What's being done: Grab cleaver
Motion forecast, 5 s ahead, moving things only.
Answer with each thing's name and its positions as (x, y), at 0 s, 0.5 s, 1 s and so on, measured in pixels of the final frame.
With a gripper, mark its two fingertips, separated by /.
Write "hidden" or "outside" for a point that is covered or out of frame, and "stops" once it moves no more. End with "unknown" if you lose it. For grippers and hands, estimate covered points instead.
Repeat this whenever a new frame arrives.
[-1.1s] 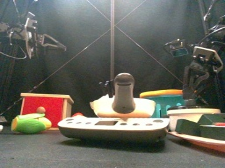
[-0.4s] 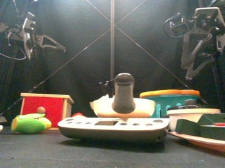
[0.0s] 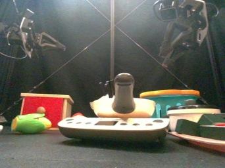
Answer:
white cleaver with black handle: hidden hidden hidden hidden hidden hidden hidden (108, 101) (107, 100) (107, 100) (102, 94)
left gripper: (65, 47)/(64, 50) (76, 54)/(75, 59) (96, 64)/(93, 68) (102, 74)/(99, 79) (105, 85)/(100, 86) (106, 89)/(101, 89) (105, 90)/(103, 90) (103, 86)/(101, 87) (102, 85)/(100, 86) (104, 84)/(102, 85) (99, 77)/(97, 79)
right gripper: (161, 56)/(165, 67) (140, 68)/(145, 73) (139, 81)/(144, 83) (141, 83)/(146, 86) (141, 84)/(147, 87) (142, 85)/(147, 87) (142, 85)/(147, 88) (142, 86)/(147, 88) (141, 86)/(147, 88) (140, 86)/(146, 89) (139, 87)/(145, 89)

